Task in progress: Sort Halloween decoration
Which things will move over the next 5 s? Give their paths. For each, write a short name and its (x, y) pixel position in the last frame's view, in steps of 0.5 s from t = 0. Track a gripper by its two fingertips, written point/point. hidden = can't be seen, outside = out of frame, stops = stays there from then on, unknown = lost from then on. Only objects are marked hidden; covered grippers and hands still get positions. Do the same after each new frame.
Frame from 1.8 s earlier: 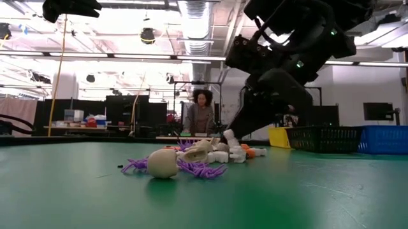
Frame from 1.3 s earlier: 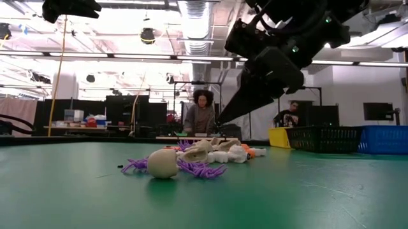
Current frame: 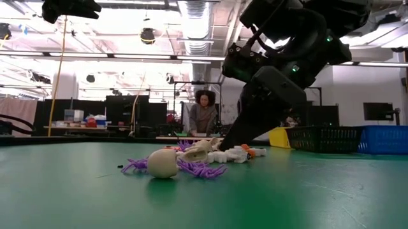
beige toy skull: (227, 146) (226, 147) (224, 147) (215, 148) (215, 148) (215, 148) (217, 147) (218, 146) (221, 138) (224, 120) (240, 115)
robot's right gripper: (226, 155)/(226, 154) (226, 156)/(226, 155) (222, 148)/(222, 148) (209, 135)/(209, 134) (208, 134)/(208, 134) (205, 150)/(206, 148) (216, 163)/(216, 160) (214, 159)/(214, 158) (210, 130)/(210, 129) (214, 115)/(214, 115) (233, 114)/(233, 114)

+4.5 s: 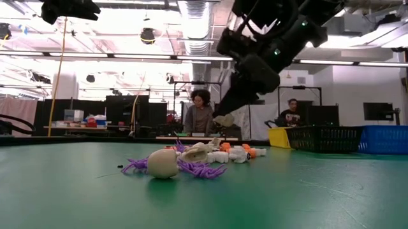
beige toy skull: (224, 120) (240, 115) (289, 106) (309, 118) (319, 141) hidden hidden hidden hidden hidden hidden
robot's left gripper: (98, 17)/(101, 12) (98, 18)/(100, 13) (96, 22)/(98, 17) stops
robot's right gripper: (214, 115)/(214, 115) (233, 114)/(233, 114) (283, 105)/(283, 105) (313, 115)/(314, 115) (311, 122)/(318, 120) (247, 91)/(250, 93) (219, 101)/(218, 103) (208, 139)/(206, 138) (215, 148)/(213, 147) (210, 133)/(205, 131) (218, 134)/(208, 130)

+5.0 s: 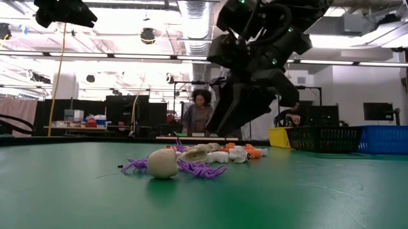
beige toy skull: (211, 148) (211, 148) (209, 148) (208, 148) (208, 148) (207, 148) (201, 138) (208, 123) (267, 103) (317, 123) hidden
robot's right gripper: (218, 134)/(208, 130) (208, 131)/(201, 128) (208, 150)/(202, 145) (213, 154)/(207, 149) (212, 162)/(207, 158) (209, 160)/(207, 156) (200, 141)/(198, 138) (209, 125)/(208, 124) (262, 108)/(264, 107) (311, 119)/(317, 119) (309, 132)/(319, 131)

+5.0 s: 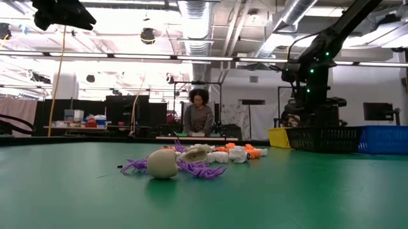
beige toy skull: (193, 156) (193, 156) (193, 156) (193, 156) (193, 156) (193, 156) (193, 156) (193, 156) (193, 156) (193, 156) (187, 148)
purple toy spider: (208, 172) (208, 172) (208, 172) (208, 172) (208, 172) (208, 172) (208, 172) (208, 172) (208, 172) (208, 172) (225, 173)
robot's left gripper: (93, 26)/(96, 22) (93, 26)/(96, 22) (93, 26)/(96, 22) (99, 26)/(102, 21) (112, 20)/(114, 14) (112, 20)/(114, 14) (112, 20)/(114, 14) (112, 21)/(114, 15) (111, 22)/(114, 16) stops
robot's right gripper: (309, 132)/(319, 131) (287, 115)/(297, 114) (232, 65)/(235, 73) (220, 37)/(210, 54) (197, 17)/(169, 40) (204, 108)/(174, 110) (193, 127)/(157, 124) (181, 109)/(144, 104) (167, 124)/(130, 119) (172, 130)/(137, 127) (176, 145)/(141, 144)

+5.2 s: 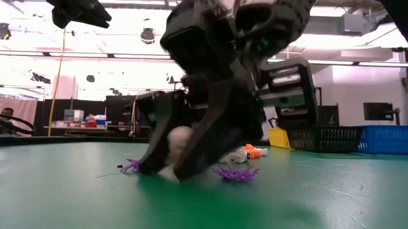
beige toy skull: (171, 165) (171, 163) (160, 147) (159, 104) (198, 79) (252, 94) (305, 108) hidden hidden hidden hidden
beige toy skull: (182, 143) (215, 155) stops
robot's right gripper: (181, 166)/(147, 165) (176, 171)/(152, 170) (168, 168)/(154, 169) (155, 101)/(146, 104) (198, 72)/(195, 74) (260, 86)/(262, 87) (306, 110)/(312, 110) (306, 123)/(313, 123) (261, 104)/(268, 109) (248, 65)/(241, 75) (243, 90)/(224, 102)

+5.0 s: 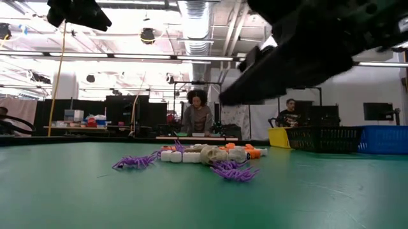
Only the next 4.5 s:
purple toy spider: (236, 174) (234, 173) (232, 172) (231, 167) (227, 153) (214, 91) (259, 78) (295, 94) hidden hidden
robot's right gripper: (243, 90)/(224, 102) (265, 144)/(219, 138) (262, 174)/(215, 166) (247, 187)/(223, 182) (236, 176)/(227, 175) (217, 94)/(216, 94) (257, 82)/(257, 82) (301, 94)/(301, 94) (291, 122)/(293, 122) (269, 104)/(277, 108)

